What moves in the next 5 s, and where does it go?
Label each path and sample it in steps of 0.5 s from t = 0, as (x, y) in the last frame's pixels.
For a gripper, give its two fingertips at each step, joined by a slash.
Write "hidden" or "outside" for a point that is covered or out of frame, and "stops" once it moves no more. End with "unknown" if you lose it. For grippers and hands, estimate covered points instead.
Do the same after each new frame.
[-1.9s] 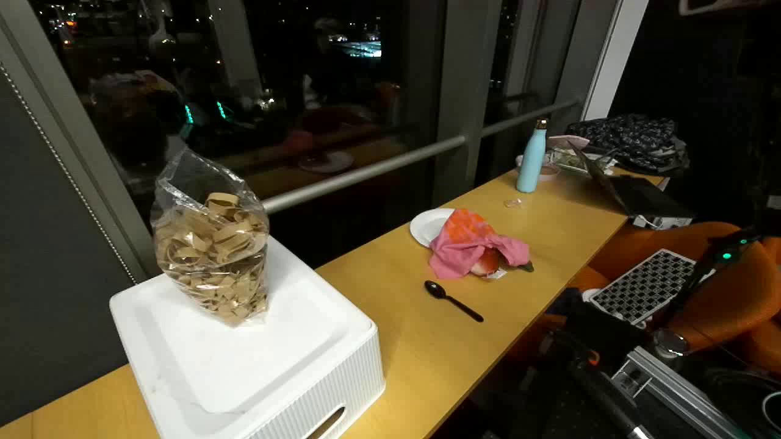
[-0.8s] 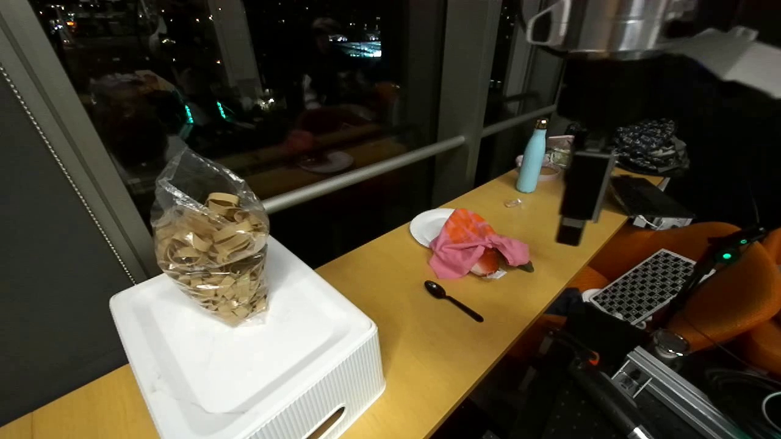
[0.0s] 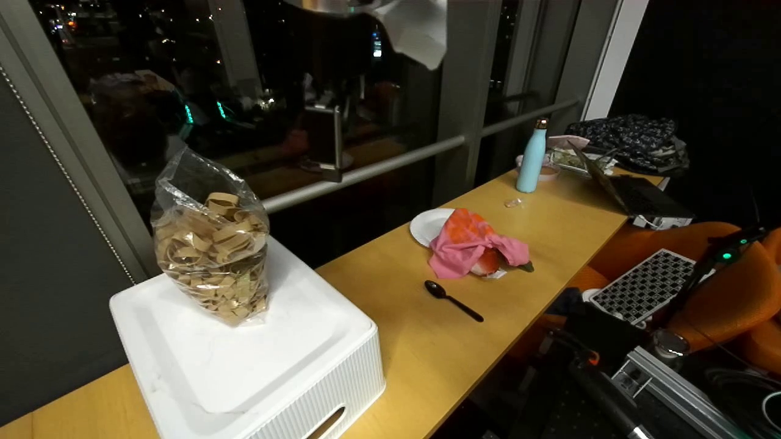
clear plastic bag of rubber bands: (212, 239) (212, 239) (212, 239) (212, 239) (212, 243) (221, 244) (251, 244) (277, 249) (269, 277) (262, 305) (257, 326)
gripper: (351, 133)/(338, 175) (278, 174)/(263, 219) (220, 192)/(203, 243) (207, 208)/(195, 251) (203, 222)/(199, 235) (222, 219)/(222, 219) (265, 211)/(265, 211) (274, 212)/(274, 213) (257, 225)/(256, 225) (225, 262)/(225, 263) (205, 282)/(205, 282)

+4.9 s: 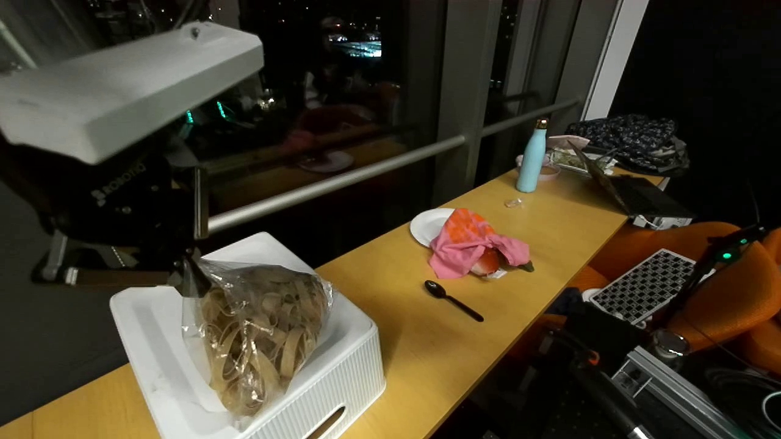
clear plastic bag of rubber bands: (256, 326) (260, 327) (260, 324) (230, 332) (199, 340) (179, 341) (193, 333) (227, 329) (246, 333) (250, 332) (253, 330)
gripper: (204, 282)/(203, 283) (225, 274)/(224, 275) (231, 272)/(230, 273) (185, 270)/(185, 270) (144, 268)/(143, 268) (100, 280)/(99, 281) (145, 257)/(144, 258) (232, 232)/(232, 232) (272, 261)/(271, 261) (283, 261)/(271, 271) (289, 211)/(249, 242)

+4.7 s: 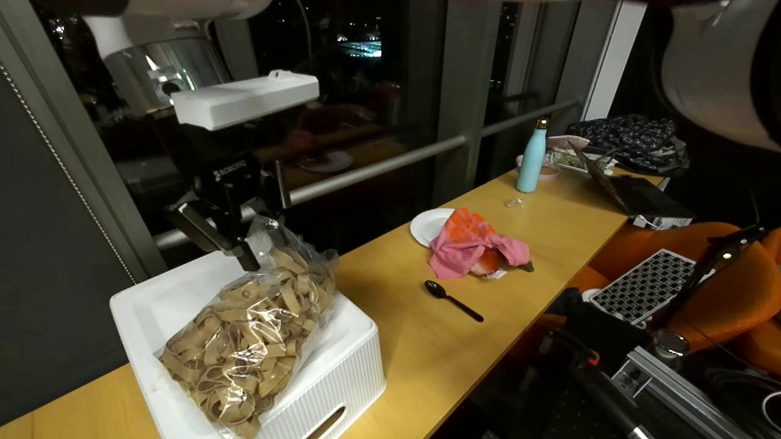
gripper: (284, 243)/(259, 264) (303, 175)/(254, 209) (366, 133)/(324, 156) (407, 136)/(374, 146) (398, 186)/(367, 191) (397, 216)/(367, 224) (381, 244)/(350, 255) (355, 249)/(324, 261) (346, 252)/(310, 259) (349, 263)/(311, 264) (334, 263)/(295, 260)

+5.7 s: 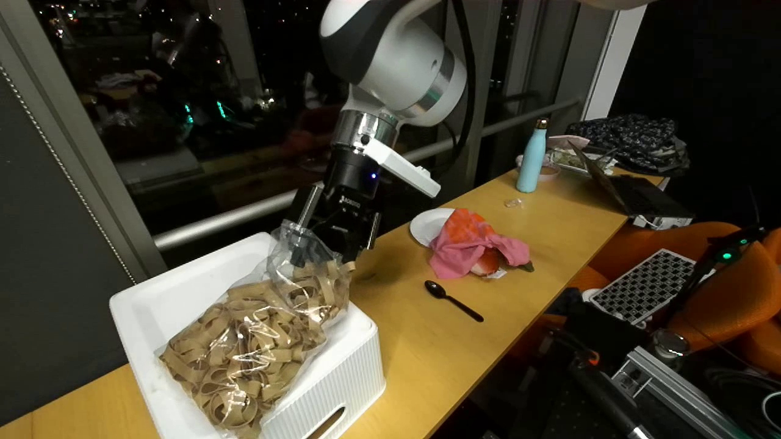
gripper: (345, 272)/(301, 266) (343, 282)/(320, 280) (336, 290)/(335, 290) (339, 291)/(321, 293) (376, 253)/(340, 261) (395, 218)/(359, 226) (389, 227)/(372, 232) (356, 255)/(356, 255) (325, 269)/(324, 269) (321, 274)/(321, 274) (333, 289)/(333, 289)

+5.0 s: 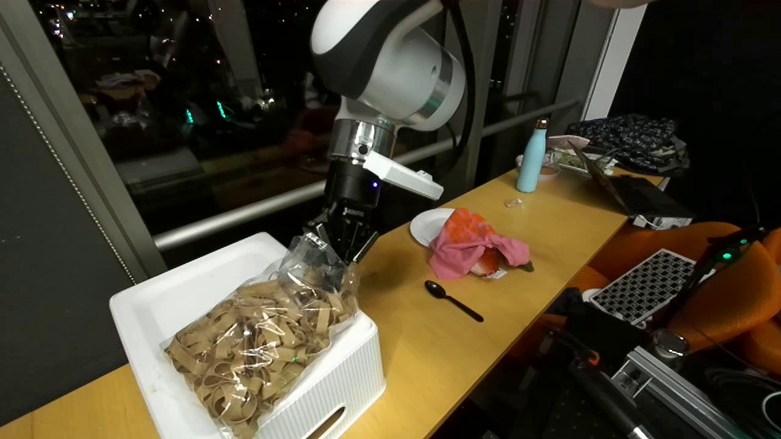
tan tangled rubber bands: hidden hidden hidden hidden hidden (326, 291) (360, 268) (387, 256) (404, 255) (421, 255) (415, 280)
tan rubber band: hidden hidden hidden hidden hidden (331, 291) (365, 268) (392, 255) (410, 254) (427, 254) (426, 280)
gripper: (333, 289)/(333, 289) (319, 295)/(318, 296) (311, 300)/(288, 309) (313, 307)/(290, 318) (303, 312)/(295, 316) (305, 301)/(303, 302) (349, 262)/(347, 262) (397, 239)/(396, 239) (424, 225)/(423, 226) (425, 244)/(424, 244) (410, 268)/(407, 270)

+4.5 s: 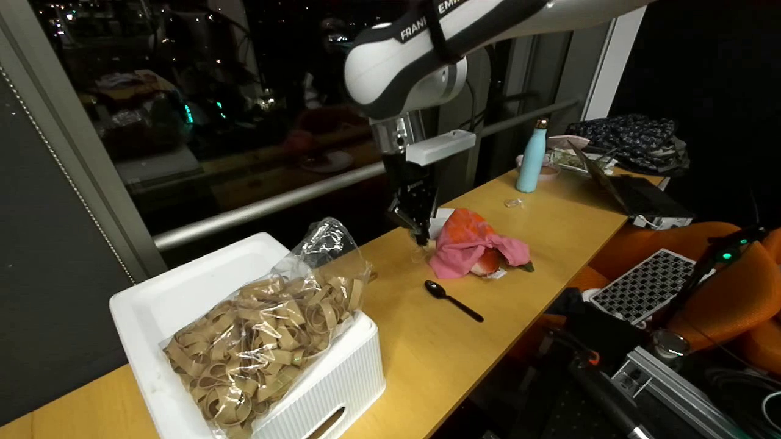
tan tangled rubber bands: (421, 254) (415, 278) (409, 302) (400, 311) stops
tan rubber band: (427, 252) (426, 279) (425, 305) stops
gripper: (426, 242)/(425, 243) (410, 267)/(408, 269) (413, 258)/(396, 270) (413, 236)/(384, 255) (395, 238)/(379, 245) (360, 261)/(360, 261) (337, 268)/(336, 268) (339, 277)/(339, 277) (365, 277)/(365, 277) (350, 274)/(350, 274) (337, 282)/(337, 282)

